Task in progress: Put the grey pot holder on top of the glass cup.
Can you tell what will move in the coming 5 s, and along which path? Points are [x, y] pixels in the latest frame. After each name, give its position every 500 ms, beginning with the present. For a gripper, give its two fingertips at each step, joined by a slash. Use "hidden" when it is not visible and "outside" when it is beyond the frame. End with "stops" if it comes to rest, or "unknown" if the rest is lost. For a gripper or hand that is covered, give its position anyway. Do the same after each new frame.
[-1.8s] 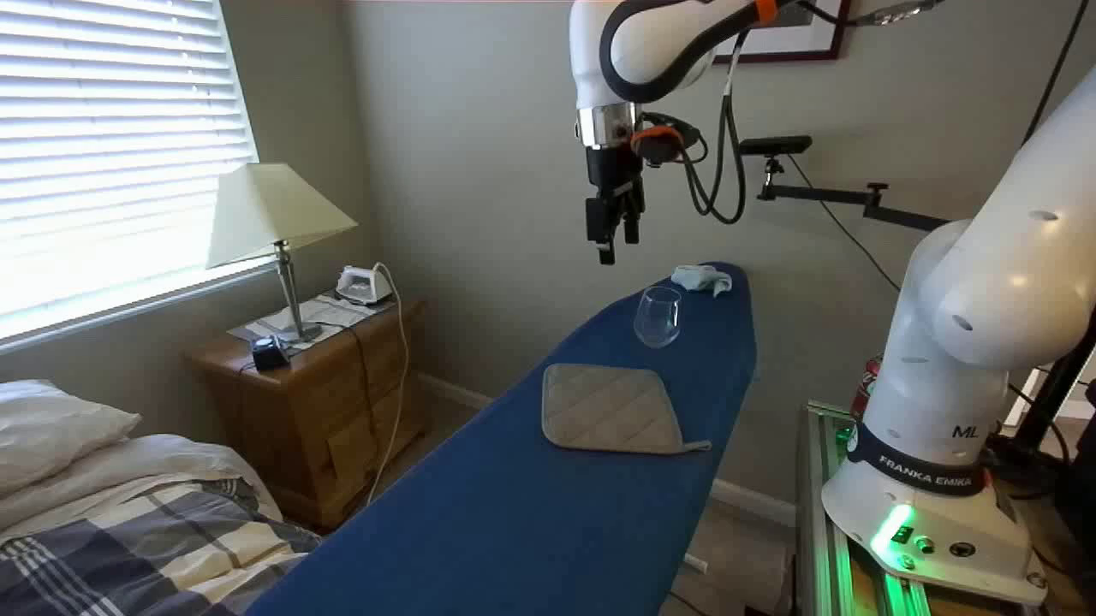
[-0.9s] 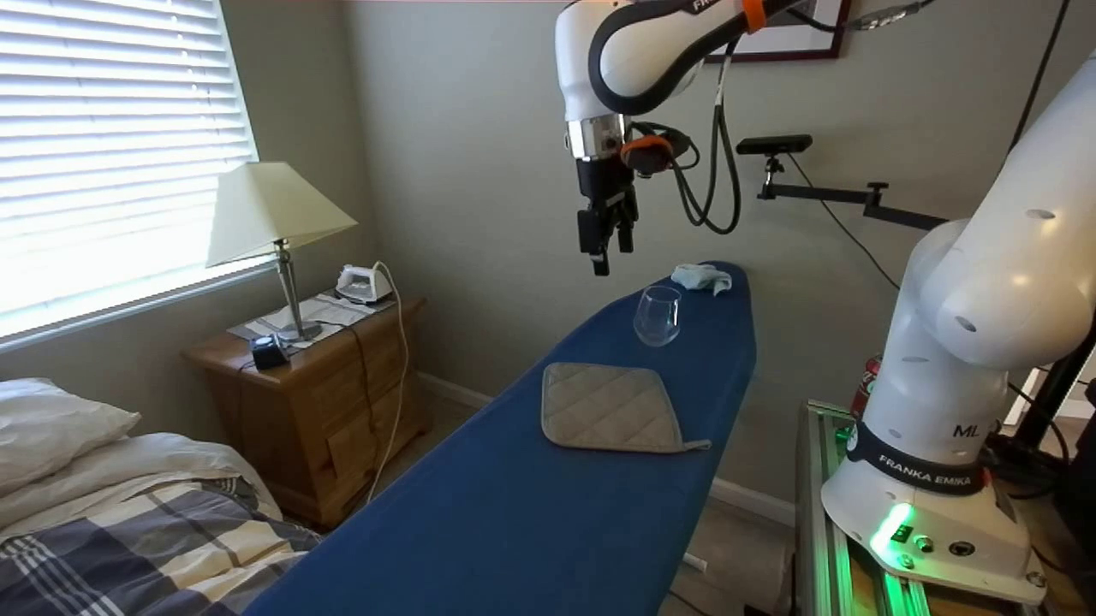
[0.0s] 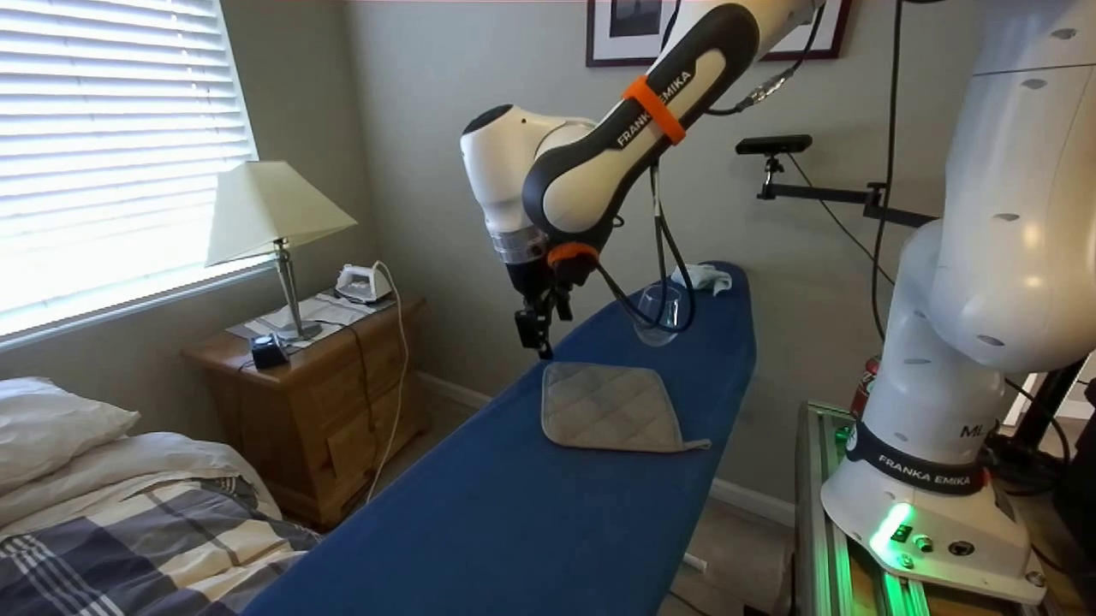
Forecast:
grey quilted pot holder: [611, 407] [611, 407] [611, 407] [611, 407] [611, 407] [612, 407] [616, 405] [618, 401] [617, 388] [616, 375] [616, 359]
gripper: [566, 321]/[548, 357] [566, 320]/[548, 356] [568, 330]/[551, 367] [565, 365]/[545, 410] [554, 378]/[526, 421] [563, 387]/[532, 430] [568, 404]/[546, 433] [564, 418]/[559, 426] [559, 407]/[556, 411] [559, 355]/[556, 359] [566, 311]/[563, 316]

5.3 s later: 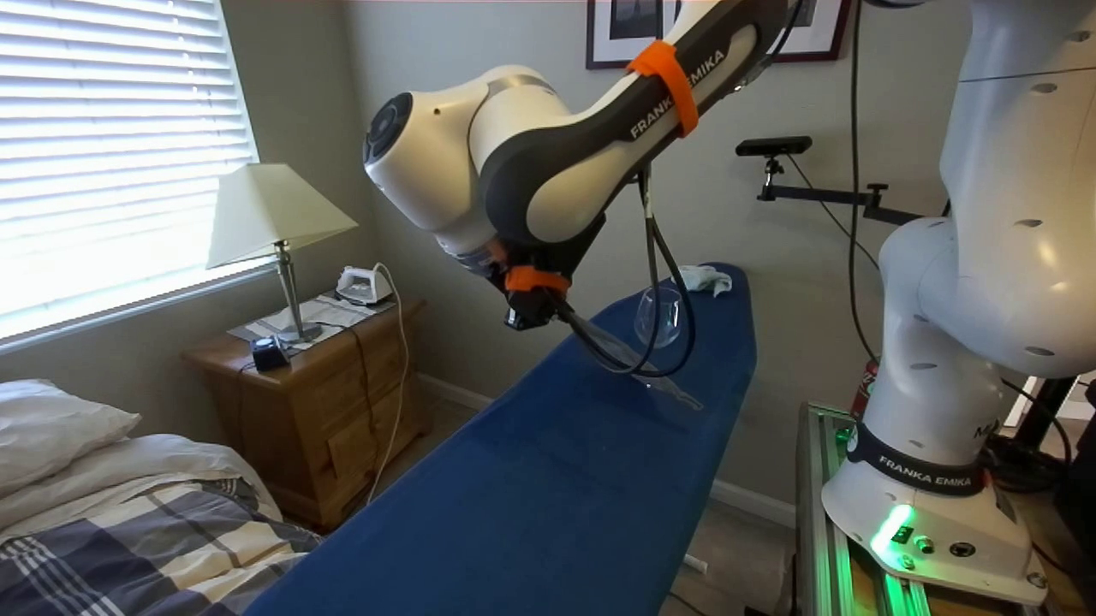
grey quilted pot holder: [616, 349] [624, 326] [632, 304] [640, 280] [664, 241] [670, 240] [676, 240] [672, 248] [661, 259] [651, 267] [646, 269]
gripper: [566, 311]/[563, 316] [567, 309]/[564, 314] [567, 283]/[564, 288] [593, 234]/[590, 239] [615, 202]/[613, 208] [617, 202]/[615, 207] [633, 203]/[631, 208] [634, 212]/[632, 217] [624, 222]/[622, 226] [611, 237]/[608, 241] [607, 245]/[604, 249]

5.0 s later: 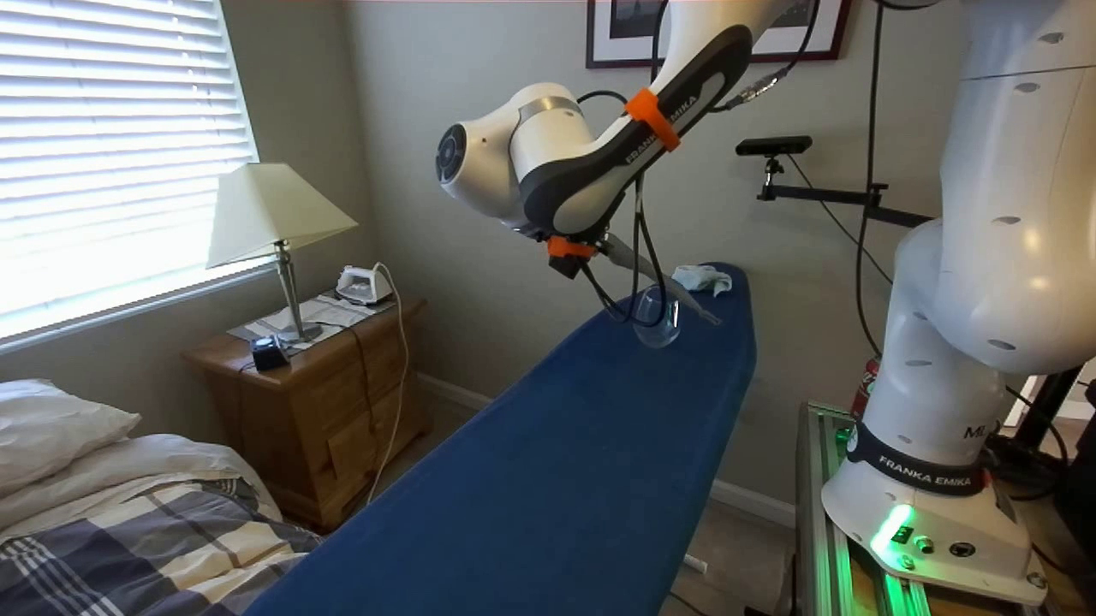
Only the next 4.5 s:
grey quilted pot holder: [646, 269] [644, 278] [647, 286] [650, 288] [654, 291] stops
gripper: [607, 245]/[604, 249] [600, 262]/[598, 265] [600, 272]/[597, 276] [603, 277]/[600, 281] [603, 279]/[600, 282] [607, 274]/[594, 289] [611, 262]/[583, 295] [605, 233]/[569, 265] [619, 191]/[574, 217] [634, 179]/[586, 199]

